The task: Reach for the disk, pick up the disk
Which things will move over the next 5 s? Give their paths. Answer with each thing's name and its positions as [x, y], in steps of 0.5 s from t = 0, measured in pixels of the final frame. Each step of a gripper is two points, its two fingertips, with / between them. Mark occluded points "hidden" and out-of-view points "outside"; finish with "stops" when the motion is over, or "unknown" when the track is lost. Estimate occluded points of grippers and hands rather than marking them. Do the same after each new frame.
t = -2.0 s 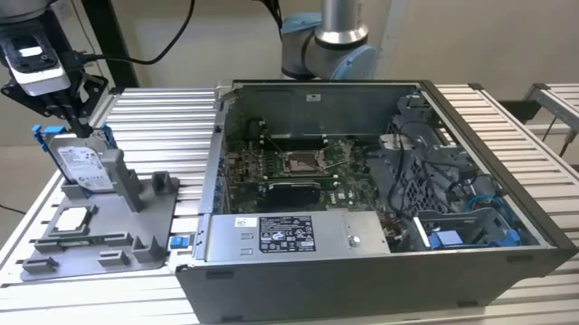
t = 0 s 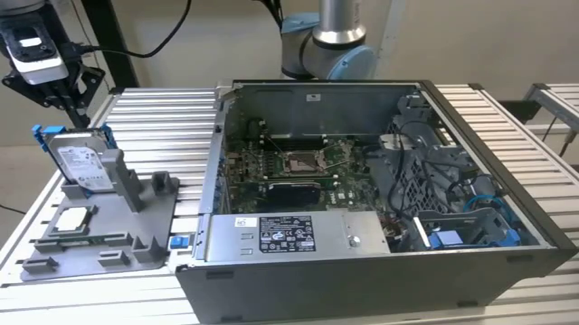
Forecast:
gripper: [83, 126]/[83, 126] [76, 123]/[76, 123] [70, 121]/[70, 121] [65, 120]/[65, 120] [61, 120]/[61, 120] [57, 120]/[57, 120] [55, 121]/[55, 121] [52, 123]/[52, 123] [48, 126]/[48, 126] stops

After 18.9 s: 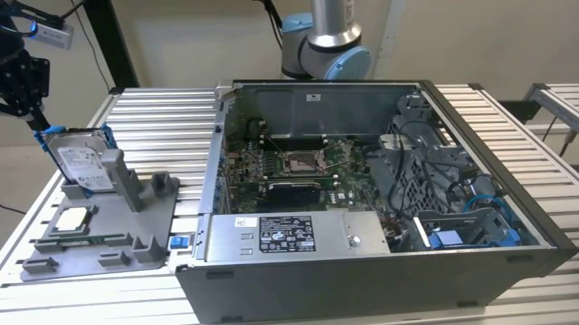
gripper: [41, 129]/[41, 129] [42, 129]/[42, 129] [44, 128]/[44, 128] [45, 127]/[45, 127] [48, 125]/[48, 125] [51, 122]/[51, 122] [63, 100]/[29, 131] [63, 100]/[29, 130] [64, 101]/[30, 131] [65, 103]/[32, 133] [65, 107]/[36, 137]

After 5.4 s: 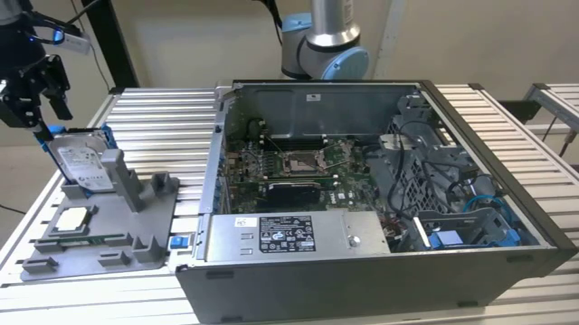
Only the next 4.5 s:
gripper: [66, 110]/[39, 141] [67, 113]/[41, 144] [69, 117]/[43, 148] [70, 121]/[45, 152] [72, 125]/[48, 156] [74, 129]/[51, 160] [76, 132]/[54, 164] [78, 136]/[57, 167] [80, 139]/[59, 170] [81, 141]/[61, 173]

